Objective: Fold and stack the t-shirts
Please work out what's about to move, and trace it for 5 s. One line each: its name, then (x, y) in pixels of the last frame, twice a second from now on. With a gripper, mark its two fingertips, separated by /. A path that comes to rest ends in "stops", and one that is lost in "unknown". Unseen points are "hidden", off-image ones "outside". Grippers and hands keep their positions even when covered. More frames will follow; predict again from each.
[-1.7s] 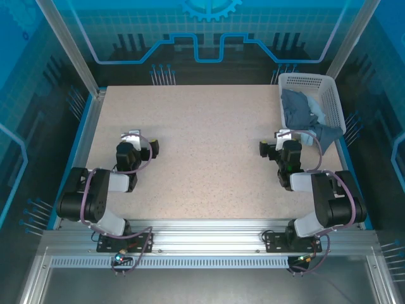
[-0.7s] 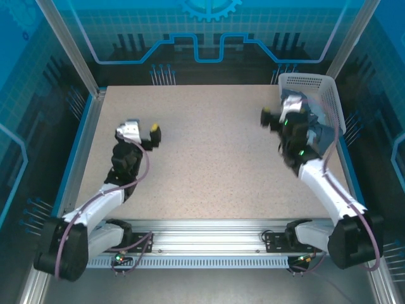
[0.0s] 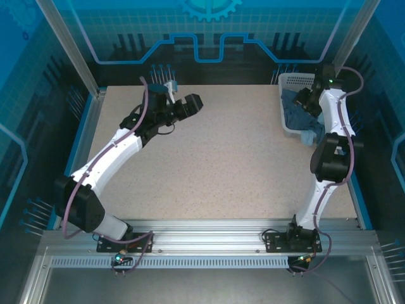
dark blue t-shirt: (305, 118) (304, 115) (303, 112) (284, 110) (233, 125) (198, 149) (197, 149) (194, 147) (192, 137) (202, 119) (203, 131)
robot's left gripper: (180, 106)/(197, 99) (192, 113)/(206, 109) (193, 112)/(203, 109) (183, 109)/(192, 106) (147, 111)/(158, 107) (159, 147)/(176, 143) (173, 162)/(190, 155) (183, 151)/(183, 151) (170, 117)/(171, 117) (159, 101)/(159, 101) (163, 72)/(164, 72)
robot's right gripper: (299, 102)/(310, 110) (295, 112)/(302, 118) (302, 106)/(302, 106) (286, 37)/(286, 37) (169, 106)/(170, 106) (203, 134)/(215, 135) (250, 169)/(262, 175) (256, 171)/(256, 171) (262, 118)/(262, 118) (290, 89)/(290, 89) (292, 74)/(292, 74)

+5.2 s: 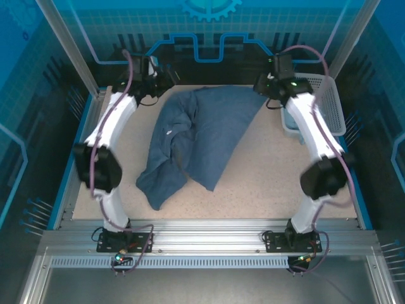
dark blue t-shirt: (196, 136) (186, 134) (185, 134) (186, 134) (187, 135) (188, 135) (190, 132) (191, 126) (192, 117) (188, 107) (190, 111)
robot's left gripper: (165, 83)/(174, 77) (140, 152)/(151, 144) (140, 193)/(148, 185) (140, 191)/(147, 184) (140, 190)/(147, 183) (139, 194)/(147, 186) (145, 198)/(153, 190) (147, 178)/(148, 178) (122, 89)/(122, 89) (59, 37)/(60, 36) (117, 20)/(117, 20)
robot's right gripper: (261, 81)/(269, 85) (228, 136)/(241, 139) (211, 170)/(222, 172) (208, 169)/(218, 170) (213, 166)/(215, 166) (233, 156)/(233, 156) (243, 159)/(243, 159) (244, 154)/(244, 154) (258, 83)/(258, 83) (305, 58)/(305, 58) (262, 43)/(262, 43)

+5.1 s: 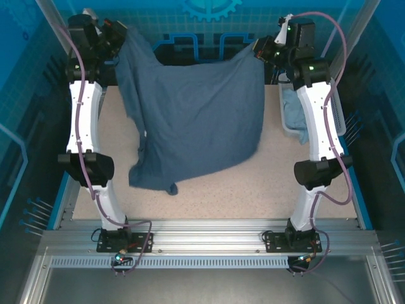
dark blue t-shirt: (192, 113) (175, 57) (177, 69) (184, 108) (187, 60) (190, 99) (186, 137) (193, 139) (193, 141) (193, 141) (191, 149)
robot's left gripper: (117, 24)/(117, 24) outside outside outside outside (128, 114)/(129, 114) (151, 191)/(151, 191) (158, 190)/(159, 190) (142, 201)/(148, 194) (144, 141)/(145, 139) (139, 141)/(139, 141)
robot's right gripper: (259, 42)/(259, 42) (277, 24)/(277, 24) (315, 27)/(315, 27) (287, 20)/(287, 20) (294, 3)/(294, 3) (268, 103)/(268, 103) (260, 172)/(260, 172) (273, 179)/(273, 179) (273, 177)/(278, 180) (256, 152)/(263, 155) (243, 148)/(248, 150)

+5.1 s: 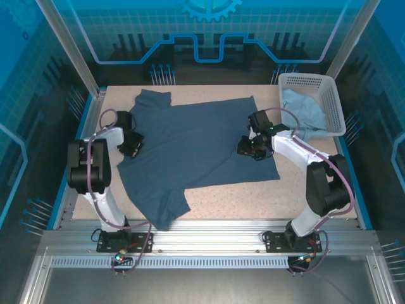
dark blue t-shirt: (190, 151) (189, 154) (189, 153) (190, 136) (190, 136) (190, 136) (189, 136) (188, 137) (188, 138) (187, 141) (186, 144)
robot's left gripper: (136, 148)/(136, 148) (132, 142)/(133, 141) (143, 135)/(144, 135) (144, 116)/(147, 112) (142, 169)/(148, 163) (148, 210)/(154, 205) (152, 211)/(155, 208) (145, 199)/(146, 198) (131, 201)/(131, 200) stops
robot's right gripper: (241, 149)/(247, 151) (233, 141)/(239, 143) (238, 139)/(244, 142) (235, 126)/(242, 129) (241, 124)/(248, 128) (234, 164)/(241, 166) (237, 169)/(244, 172) (254, 167)/(262, 170) (266, 160)/(275, 164) (265, 167)/(273, 170) (268, 168)/(268, 168)

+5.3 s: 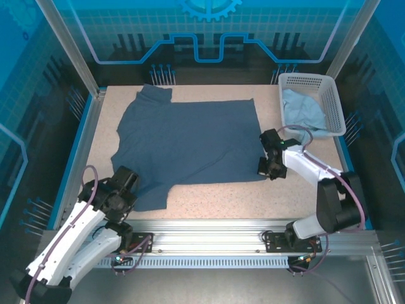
dark blue t-shirt: (185, 146) (188, 147) (189, 145) (189, 141) (189, 140) (189, 139) (189, 139) (189, 138) (189, 138) (195, 144) (197, 152)
robot's left gripper: (123, 207)/(124, 206) (133, 185)/(134, 185) (134, 148)/(135, 148) (136, 134)/(136, 133) (134, 133)/(134, 132) (134, 129)/(134, 129) (136, 128)/(136, 128) (132, 128)/(143, 121) (135, 164)/(136, 163) (145, 165)/(146, 164) (142, 176)/(147, 170)
robot's right gripper: (269, 173)/(269, 173) (270, 178)/(270, 178) (266, 153)/(266, 153) (265, 150)/(265, 150) (267, 148)/(267, 148) (267, 148)/(267, 148) (267, 147)/(267, 147) (264, 140)/(274, 145) (250, 158)/(254, 159) (256, 164)/(260, 165) (251, 168)/(260, 170)

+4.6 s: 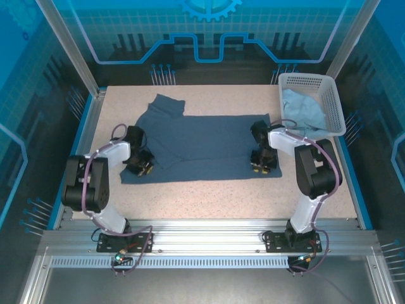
dark blue t-shirt: (197, 146) (197, 153) (197, 153) (197, 153) (197, 153) (197, 153) (197, 153) (197, 153) (196, 153) (192, 167) (192, 168)
robot's left gripper: (145, 169)/(146, 169) (146, 176)/(152, 169) (159, 178)/(162, 173) (164, 163)/(164, 162) (173, 148)/(173, 147) (180, 142)/(180, 142) (172, 146)/(183, 143) (144, 170)/(147, 167) (134, 173)/(136, 170) (128, 190)/(130, 187) (127, 138)/(132, 132)
robot's right gripper: (259, 169)/(263, 170) (247, 164)/(256, 166) (239, 162)/(248, 164) (237, 161)/(245, 163) (236, 159)/(244, 162) (236, 160)/(244, 162) (236, 160)/(244, 163) (247, 165)/(254, 169) (252, 174)/(259, 177) (251, 189)/(259, 192) (251, 146)/(260, 149)

